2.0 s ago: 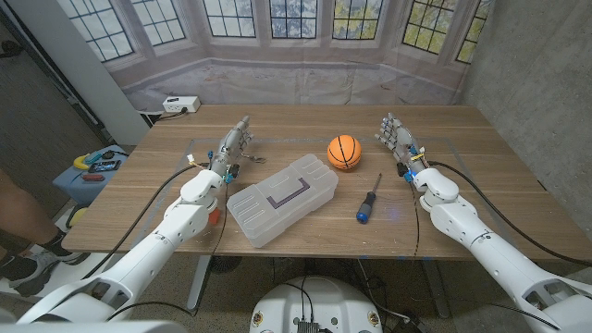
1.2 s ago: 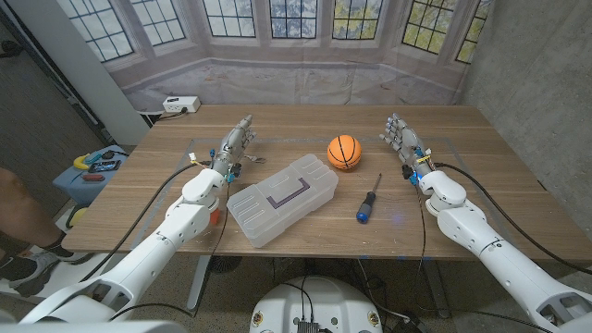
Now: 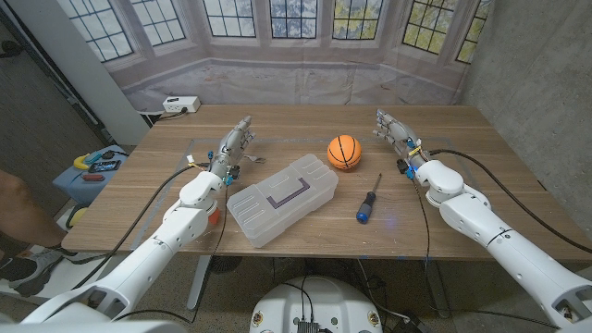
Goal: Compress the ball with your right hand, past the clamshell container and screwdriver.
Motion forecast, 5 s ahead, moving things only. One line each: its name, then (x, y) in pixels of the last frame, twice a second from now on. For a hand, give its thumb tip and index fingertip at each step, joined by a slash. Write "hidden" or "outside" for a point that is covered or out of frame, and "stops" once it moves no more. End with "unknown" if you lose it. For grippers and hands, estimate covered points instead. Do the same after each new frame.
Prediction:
right robot hand: (378, 116)/(378, 110) (369, 115)/(372, 109) (359, 114)/(365, 107) (350, 114)/(359, 106) (342, 117)/(353, 106) (335, 120)/(347, 105) (332, 126)/(343, 109) (330, 132)/(339, 112) (327, 140)/(339, 117) (329, 146)/(339, 122) (328, 150)/(338, 125)

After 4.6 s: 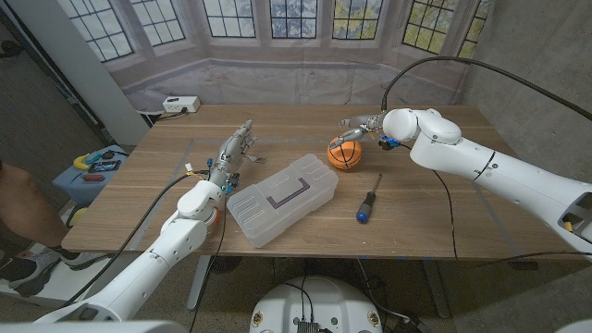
left robot hand: (246, 126)/(251, 120) (248, 128)/(252, 122) (249, 129)/(254, 124) (250, 130)/(255, 125) (251, 132)/(256, 126) (254, 132)/(259, 127) (255, 133)/(260, 127) (249, 131)/(253, 127) (239, 130)/(244, 125) (236, 129)/(241, 122) (235, 128)/(240, 121)
right robot hand: (329, 147)/(339, 123) (328, 151)/(337, 126) (326, 155)/(335, 129) (326, 158)/(332, 132) (326, 161)/(329, 134) (328, 162)/(330, 132) (330, 159)/(330, 130) (328, 161)/(329, 130) (328, 160)/(327, 130) (330, 161)/(330, 132) (331, 162)/(332, 134)

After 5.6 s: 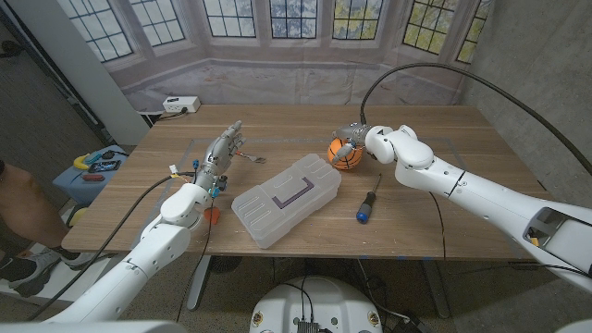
small orange basketball: (344, 154) (344, 153) (344, 153) (343, 149) (342, 142) (340, 135) (339, 129) (339, 123) (341, 118) (343, 114) (345, 113)
right robot hand: (332, 164)/(333, 135) (332, 163)/(332, 135) (333, 162)/(332, 134) (331, 158)/(332, 130) (330, 150)/(333, 123) (328, 140)/(333, 115) (328, 130)/(335, 109) (330, 121)/(338, 104) (335, 112)/(343, 100) (340, 105)/(348, 97) (344, 101)/(351, 98)

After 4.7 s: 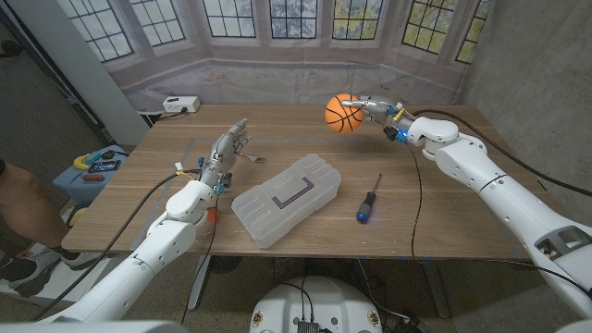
left robot hand: (240, 125)/(246, 119) (240, 126)/(246, 120) (240, 126)/(245, 120) (237, 125)/(243, 118) (236, 124)/(242, 117) (236, 124)/(242, 117) (234, 123)/(240, 117) (229, 122)/(235, 115) stops
right robot hand: (342, 103)/(350, 97) (346, 100)/(352, 99) (348, 100)/(352, 101) (348, 99)/(351, 102) (349, 98)/(350, 103) (350, 99)/(348, 103) (351, 98)/(347, 102) (352, 98)/(347, 102) (353, 98)/(347, 102) (356, 101)/(349, 103) (358, 102)/(350, 104)

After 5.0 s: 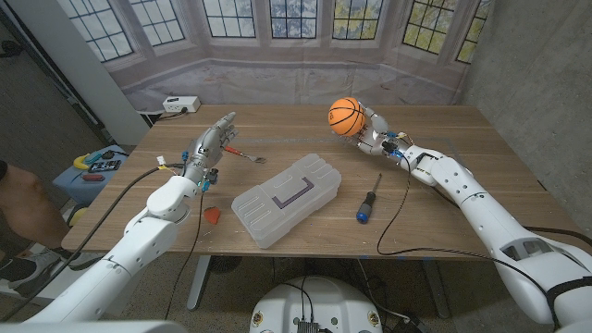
right robot hand: (358, 102)/(350, 104) (359, 103)/(350, 104) (357, 103)/(348, 105) (356, 104)/(347, 104) (357, 106)/(348, 103) (359, 109)/(349, 101) (359, 111)/(350, 102) (359, 113)/(349, 104) (357, 114)/(349, 104) stops

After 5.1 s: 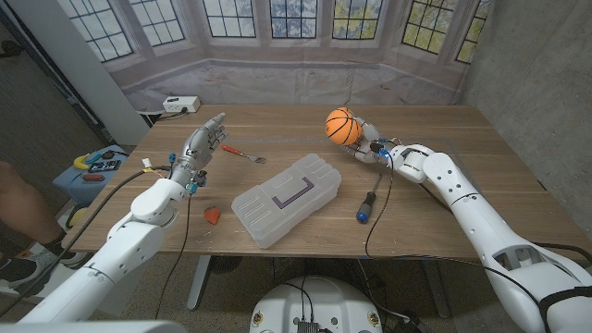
left robot hand: (216, 120)/(225, 114) (215, 120)/(223, 114) (215, 119)/(224, 112) (217, 117)/(226, 110) (219, 116)/(228, 109) (220, 114)/(229, 108) (222, 114)/(231, 107) (223, 113)/(232, 107) (225, 113)/(234, 106) stops
right robot hand: (353, 117)/(347, 108) (352, 118)/(345, 110) (352, 117)/(346, 107) (355, 114)/(347, 105) (357, 113)/(347, 104) (359, 113)/(348, 102) (362, 113)/(349, 102) (364, 114)/(351, 102) stops

